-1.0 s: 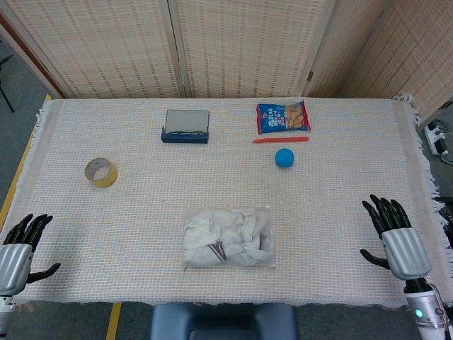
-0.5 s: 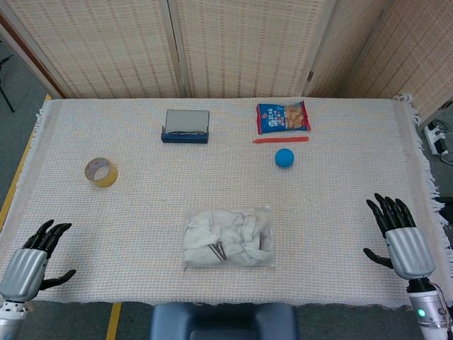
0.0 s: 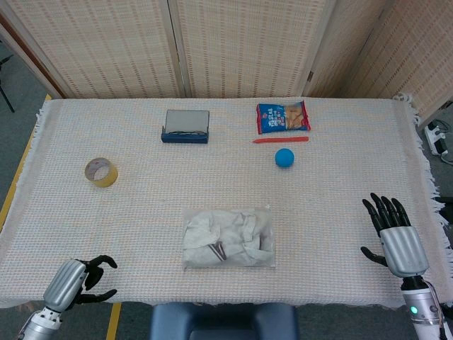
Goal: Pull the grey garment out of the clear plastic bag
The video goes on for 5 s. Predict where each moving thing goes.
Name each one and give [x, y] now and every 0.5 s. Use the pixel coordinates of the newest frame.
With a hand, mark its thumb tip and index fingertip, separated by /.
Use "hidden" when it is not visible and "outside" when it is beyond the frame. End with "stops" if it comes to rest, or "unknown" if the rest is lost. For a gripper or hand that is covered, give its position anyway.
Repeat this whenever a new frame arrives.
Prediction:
left robot hand: [116, 290]/[116, 267] [147, 293]/[152, 272] [159, 281]/[161, 268] [177, 279]/[178, 267] [183, 276]/[182, 262] [185, 268]/[183, 259] [184, 263]/[184, 259] [185, 261]/[185, 259] [184, 261]/[184, 258] [182, 260]/[182, 257] [180, 258]/[180, 255]
right robot hand: [361, 247]/[363, 200] [364, 246]/[367, 198] [365, 245]/[367, 197] [366, 243]/[370, 195] [369, 241]/[374, 193] [370, 240]/[375, 192] [370, 240]/[374, 192] [369, 241]/[374, 193] [353, 239]/[357, 198] [311, 239]/[311, 225] [287, 250]/[287, 238]

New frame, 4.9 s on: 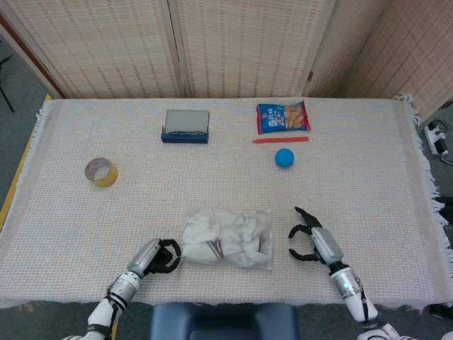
clear plastic bag: [228, 238] [227, 237] [227, 236] [226, 235] [225, 235] [224, 234] [224, 234] [220, 232] [194, 222] [167, 218] [151, 218]
grey garment: [226, 238] [226, 237] [226, 237] [224, 236] [224, 235] [223, 234] [224, 234] [226, 233] [248, 226] [275, 224] [293, 224]
left robot hand: [180, 258]/[180, 255] [179, 257]/[179, 254] [180, 255]/[180, 252] [179, 253]/[179, 249] [178, 252]/[178, 249] [176, 251]/[176, 248] [175, 249]/[175, 246] [169, 244]/[168, 240] [143, 232]/[143, 228] [115, 224]/[114, 221] [98, 224]/[97, 221]
right robot hand: [290, 249]/[290, 237] [275, 251]/[276, 239] [273, 252]/[273, 237] [268, 258]/[266, 233] [269, 254]/[267, 234] [268, 251]/[268, 237] [275, 242]/[277, 239] [294, 237]/[297, 234] [328, 222]/[331, 219] [365, 207]/[369, 204] [385, 200]/[389, 197]

